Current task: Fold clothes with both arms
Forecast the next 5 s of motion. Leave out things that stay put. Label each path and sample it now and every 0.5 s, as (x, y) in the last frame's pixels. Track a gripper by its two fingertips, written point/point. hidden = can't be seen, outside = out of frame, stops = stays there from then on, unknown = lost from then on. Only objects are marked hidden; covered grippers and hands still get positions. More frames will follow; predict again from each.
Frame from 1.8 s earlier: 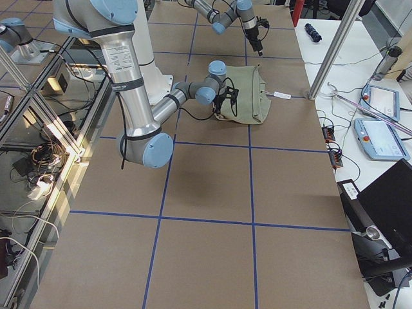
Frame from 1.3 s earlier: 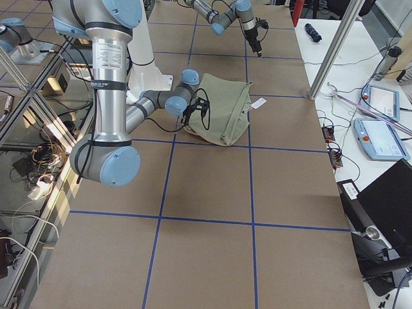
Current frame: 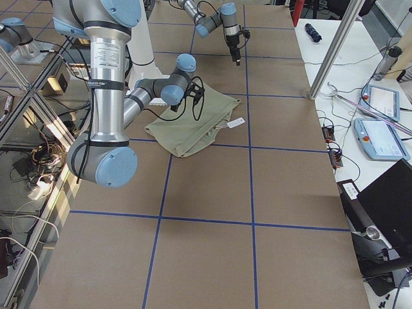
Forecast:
olive green shirt: (192, 119) (192, 119) (192, 119) (192, 119) (196, 117) (209, 110) (225, 102) (234, 98) (236, 98) stops
robot's left gripper: (234, 62)/(238, 66) (202, 78)/(206, 82) (194, 82)/(198, 86) (195, 84)/(198, 87) (204, 83)/(205, 83) (225, 74)/(225, 74) (248, 71)/(249, 72) (269, 79)/(269, 79) (273, 75)/(275, 78) (270, 62)/(273, 66) (259, 51)/(260, 54)
robot's right gripper: (183, 98)/(176, 111) (209, 90)/(201, 104) (213, 90)/(206, 104) (213, 90)/(206, 104) (214, 90)/(206, 104) (215, 89)/(208, 103) (216, 87)/(209, 102) (217, 86)/(209, 101) (217, 85)/(210, 100) (220, 91)/(215, 105) (228, 98)/(226, 110)

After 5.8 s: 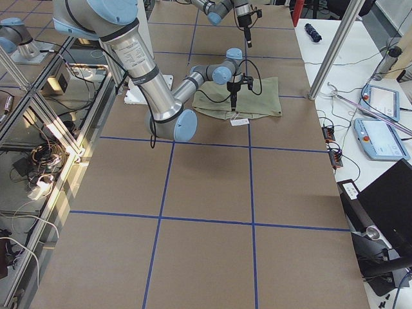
robot's right gripper: (234, 101)/(234, 111) (229, 102)/(230, 111) (227, 104)/(228, 112) (227, 105)/(227, 113) (226, 107)/(227, 115) (227, 109)/(228, 118) (226, 112)/(227, 120) (227, 116)/(228, 125) (230, 120)/(232, 129) (231, 110)/(234, 119) (223, 101)/(224, 110)

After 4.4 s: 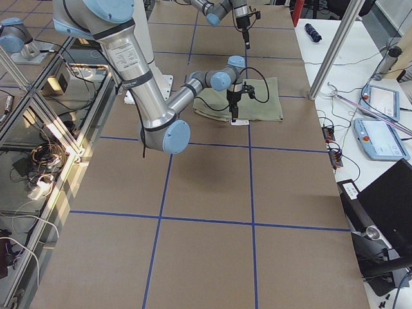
robot's left gripper: (248, 47)/(248, 50) (248, 47)/(248, 49) (247, 47)/(247, 50) (247, 48)/(247, 50) (247, 48)/(247, 51) (246, 49)/(246, 51) (244, 51)/(244, 53) (240, 54)/(241, 57) (216, 69)/(219, 72) (202, 76)/(207, 80) (199, 78)/(204, 82)
robot's right gripper: (231, 113)/(233, 122) (225, 102)/(227, 112) (213, 99)/(214, 109) (204, 101)/(205, 110) (199, 103)/(200, 112) (200, 106)/(201, 115) (198, 116)/(199, 125) (197, 112)/(197, 121) (200, 98)/(201, 108) (204, 94)/(204, 105) (204, 93)/(205, 104)

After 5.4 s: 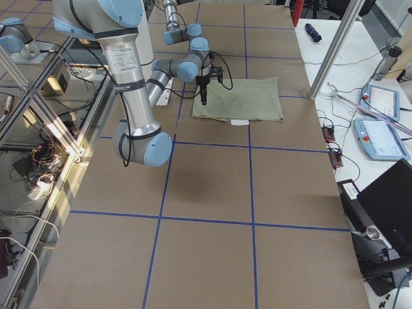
robot's right gripper: (204, 93)/(205, 105) (204, 94)/(205, 105) (204, 94)/(204, 105) (204, 94)/(204, 106) (204, 94)/(204, 106) (204, 94)/(204, 105) (202, 91)/(200, 102) (197, 92)/(191, 103) (196, 98)/(189, 108) (195, 103)/(188, 113) (194, 105)/(187, 115)

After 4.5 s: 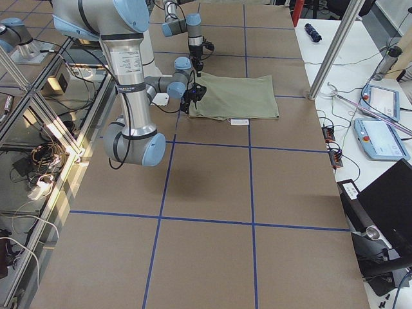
olive green shirt: (234, 98) (234, 98) (234, 98) (234, 98) (234, 97) (233, 97) (227, 94) (222, 92) (226, 92) (229, 92) (232, 92)
robot's left gripper: (198, 77)/(199, 77) (198, 76)/(199, 77) (198, 76)/(199, 77) (198, 76)/(199, 76) (198, 76)/(199, 76) (198, 75)/(198, 75) (187, 69)/(187, 70) (184, 64)/(184, 64) (204, 63)/(205, 64) (219, 66)/(220, 67) (232, 69)/(233, 70)
robot's right gripper: (194, 103)/(187, 113) (194, 105)/(187, 115) (194, 106)/(187, 116) (192, 109)/(188, 114) (192, 110)/(191, 110) (193, 102)/(193, 103) (188, 93)/(188, 93) (187, 86)/(186, 86) (207, 83)/(207, 83) (225, 90)/(225, 90) (237, 93)/(237, 93)

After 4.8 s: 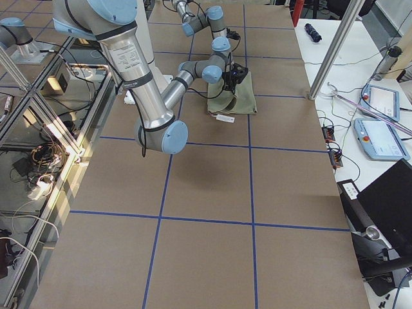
robot's left gripper: (227, 68)/(228, 69) (239, 69)/(242, 71) (249, 58)/(256, 62) (255, 43)/(259, 48) (257, 29)/(260, 35) (259, 24)/(261, 29) (259, 23)/(261, 28) (256, 23)/(257, 28) (250, 12)/(248, 18) outside/(241, 1) outside
robot's right gripper: (233, 91)/(233, 92) (243, 94)/(242, 96) (251, 87)/(244, 96) (237, 80)/(232, 93) (232, 84)/(231, 94) (241, 87)/(241, 97) (257, 87)/(258, 97) (263, 85)/(264, 96) (267, 106)/(269, 121) (261, 148)/(266, 167) (246, 175)/(250, 197)

